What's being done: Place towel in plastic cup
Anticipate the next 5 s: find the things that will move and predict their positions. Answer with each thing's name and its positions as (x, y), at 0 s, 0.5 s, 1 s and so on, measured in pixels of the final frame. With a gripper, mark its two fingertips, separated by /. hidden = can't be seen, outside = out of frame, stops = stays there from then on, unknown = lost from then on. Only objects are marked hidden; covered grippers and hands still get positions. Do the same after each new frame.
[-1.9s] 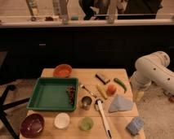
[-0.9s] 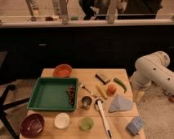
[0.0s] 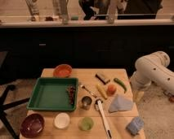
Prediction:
robot's right gripper: (135, 101)/(130, 81) (135, 101)/(130, 81) (135, 101)/(130, 81) (135, 101)/(130, 81) (135, 101)/(130, 81) (135, 101)/(130, 81) (132, 102)/(128, 82) (125, 103)/(126, 84) (120, 101)/(126, 86) (118, 101)/(126, 87) (117, 103)/(127, 90)

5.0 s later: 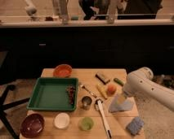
light blue towel: (121, 104) (121, 104) (121, 104) (121, 104) (121, 104) (121, 104) (121, 104) (123, 103) (124, 103) (122, 104) (120, 98)
robot's right gripper: (117, 103)/(127, 90) (117, 104)/(128, 93) (116, 106)/(126, 94) (115, 107)/(125, 96) (117, 108)/(128, 97) (118, 109)/(128, 98) (118, 110)/(128, 99) (120, 108)/(125, 102) (123, 105)/(124, 104) (122, 103)/(123, 103) (121, 98)/(122, 97)

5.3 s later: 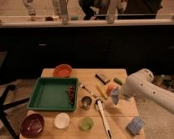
light blue towel: (118, 95) (112, 97) (108, 102) (107, 103) (105, 105) (97, 114) (90, 122) (87, 124) stops
robot's right gripper: (119, 96)/(120, 95) (114, 97)/(114, 96) (111, 101)/(110, 99) (110, 102)/(110, 101) (109, 104)/(108, 102) (102, 112)/(102, 111) (92, 121)/(91, 119) (89, 122)/(89, 121) (90, 122)/(89, 120) (90, 123)/(89, 121) (91, 127)/(87, 118)

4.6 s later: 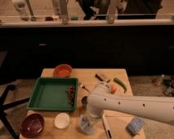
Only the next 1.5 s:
light blue towel: (87, 125) (87, 125) (87, 127) (86, 128)
robot's right gripper: (90, 123)/(89, 121) (92, 128)/(87, 117) (94, 133)/(85, 112) (94, 133)/(85, 112)

